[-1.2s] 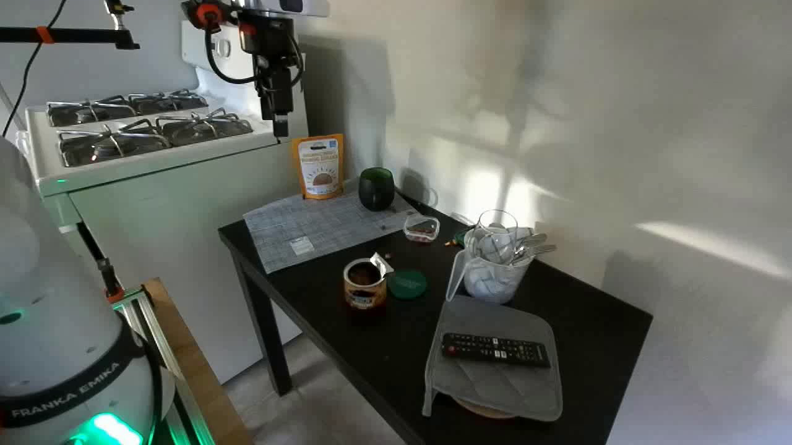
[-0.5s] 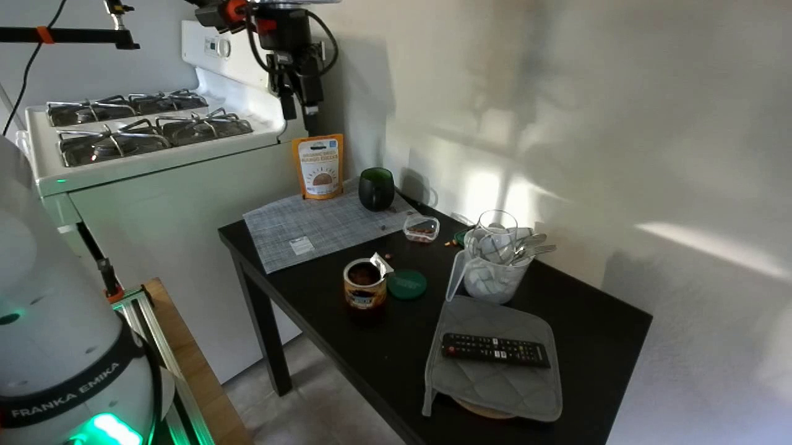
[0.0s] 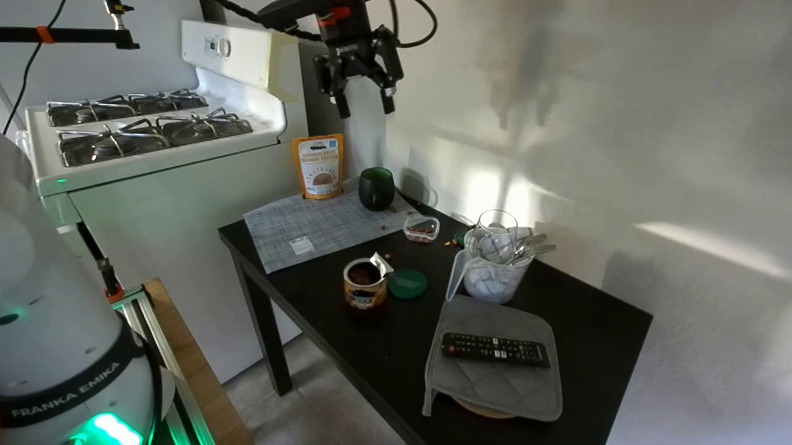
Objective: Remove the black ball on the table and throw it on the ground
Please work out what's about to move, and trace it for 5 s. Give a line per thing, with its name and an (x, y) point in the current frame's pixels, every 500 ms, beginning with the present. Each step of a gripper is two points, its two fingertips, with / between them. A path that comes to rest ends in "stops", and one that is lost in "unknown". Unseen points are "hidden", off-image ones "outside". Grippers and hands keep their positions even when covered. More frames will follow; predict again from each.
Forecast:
gripper: (391, 113)/(350, 118) (438, 129)/(392, 135) (438, 127)/(392, 132) (442, 132)/(397, 137) (454, 190)/(416, 191) (466, 216)/(429, 215) (472, 210)/(438, 209) (487, 221)/(455, 220) (492, 228)/(461, 228) (487, 232)/(470, 232) (481, 217)/(467, 217)

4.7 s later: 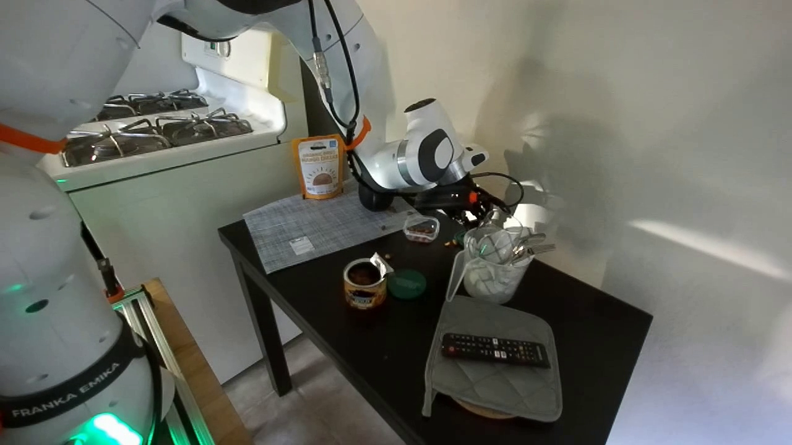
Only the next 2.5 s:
black ball: hidden (467, 210) (411, 229) (351, 249) (299, 267) hidden
gripper: (485, 228)/(470, 228) (478, 208)/(463, 209) (441, 196)/(424, 196) (369, 197)/(351, 193) (344, 205)/(307, 189) (379, 229)/(333, 210)

